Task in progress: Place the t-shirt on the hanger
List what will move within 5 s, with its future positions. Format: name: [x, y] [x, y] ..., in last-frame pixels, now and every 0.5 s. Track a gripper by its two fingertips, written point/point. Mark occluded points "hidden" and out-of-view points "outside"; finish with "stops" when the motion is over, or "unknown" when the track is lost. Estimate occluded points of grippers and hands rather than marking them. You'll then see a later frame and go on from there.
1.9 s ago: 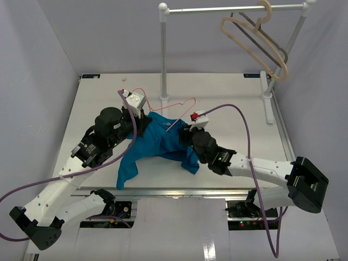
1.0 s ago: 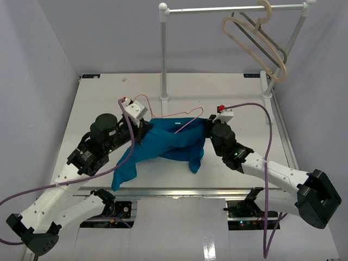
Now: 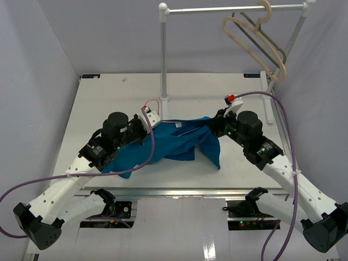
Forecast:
teal t-shirt: [165, 144] [166, 148] [167, 154] [169, 156] [171, 157] [173, 155] [178, 154] [184, 151] [190, 146] [193, 142] [192, 140]
pink wire hanger: [164, 130] [167, 137] [169, 148] [171, 151] [173, 154] [175, 149] [182, 146] [189, 142] [195, 137] [201, 132] [205, 127]
robot's left gripper: [154, 126]/[154, 126] [164, 135]/[164, 135] [170, 144]/[170, 144] [171, 147]/[171, 147] [172, 149]/[172, 149] [173, 145]/[173, 145] [171, 138]/[172, 143] [160, 123]/[163, 129] [137, 121]/[145, 128] [144, 131]/[144, 131] [135, 125]/[135, 125]
robot's right gripper: [206, 121]/[206, 121] [195, 124]/[195, 124] [185, 141]/[189, 135] [181, 140]/[184, 131] [166, 135]/[168, 128] [167, 132]/[167, 132] [173, 131]/[173, 131] [183, 125]/[183, 125] [191, 114]/[191, 114] [196, 113]/[196, 113] [203, 108]/[203, 108]

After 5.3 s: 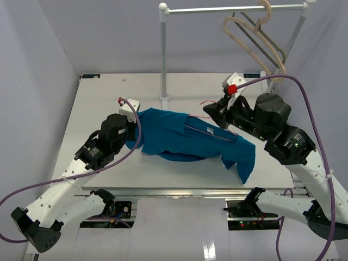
teal t-shirt: [191, 139] [193, 138] [194, 136] [197, 137] [201, 140] [204, 141] [207, 140] [206, 139] [205, 142] [201, 145] [196, 144]
pink wire hanger: [207, 125] [203, 122] [199, 117] [202, 119] [209, 124] [214, 125] [217, 121] [217, 119] [211, 123] [204, 127] [199, 124]
robot's left gripper: [133, 123]/[133, 123] [133, 112]/[145, 119] [140, 116]/[149, 125] [130, 116]/[140, 124] [146, 126]/[154, 140] [152, 137]/[152, 137] [146, 131]/[146, 131] [141, 123]/[141, 123] [136, 120]/[146, 128] [148, 97]/[158, 112] [171, 122]/[172, 128]
robot's right gripper: [204, 107]/[204, 107] [193, 106]/[193, 106] [186, 97]/[186, 97] [192, 100]/[192, 100] [199, 112]/[199, 111] [200, 106]/[200, 106] [204, 103]/[204, 103] [209, 101]/[209, 101] [209, 97]/[209, 97] [193, 110]/[193, 110] [188, 111]/[188, 111]

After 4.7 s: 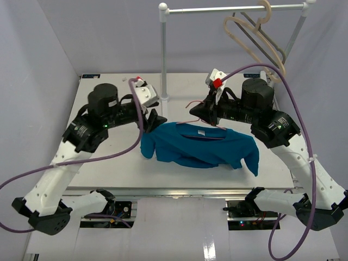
teal t-shirt: [199, 146] [195, 143] [192, 140] [190, 142] [189, 144] [187, 144] [184, 145] [179, 147] [179, 149] [182, 151] [193, 138]
pink wire hanger: [200, 128] [198, 123] [197, 119] [195, 121] [193, 124] [192, 124] [188, 125] [183, 128] [181, 130] [182, 130] [201, 105]
robot's left gripper: [160, 104]/[167, 119] [172, 127]/[172, 127] [164, 119]/[165, 122] [154, 115]/[163, 128] [172, 113]/[176, 126] [181, 126]/[181, 126] [178, 127]/[178, 127] [169, 132]/[169, 132] [167, 130]/[167, 130] [161, 108]/[172, 125] [143, 97]/[162, 105]
robot's right gripper: [189, 111]/[189, 111] [189, 106]/[190, 106] [186, 102]/[186, 102] [187, 101]/[187, 101] [183, 108]/[183, 108] [181, 107]/[181, 107] [181, 128]/[184, 113] [190, 129]/[191, 115] [191, 130]/[191, 130] [194, 135]/[194, 134] [212, 125]/[212, 125]

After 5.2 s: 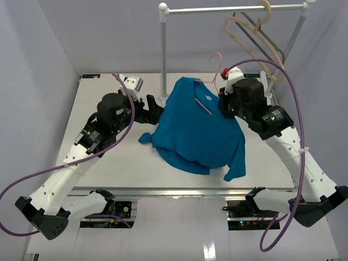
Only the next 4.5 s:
teal t-shirt: [198, 130] [198, 108] [194, 97] [195, 97] [196, 95] [195, 95] [195, 93] stops
pink wire hanger: [211, 92] [217, 56] [212, 44] [210, 44] [210, 46] stops
robot's left gripper: [145, 103]/[163, 109] [156, 128]/[170, 130] [156, 136]/[170, 139] [157, 136]/[171, 139] [157, 135]/[171, 139] [156, 134]/[170, 139] [156, 135]/[170, 139] [155, 135]/[170, 140] [159, 135]/[173, 143] [160, 134]/[173, 144]
robot's right gripper: [218, 105]/[219, 105] [220, 70]/[221, 70] [215, 54]/[215, 54] [215, 51]/[215, 51] [213, 55]/[214, 55] [215, 56]/[215, 56] [206, 60]/[218, 58] [215, 68]/[238, 65] [198, 145]/[214, 136] [205, 137]/[222, 133]

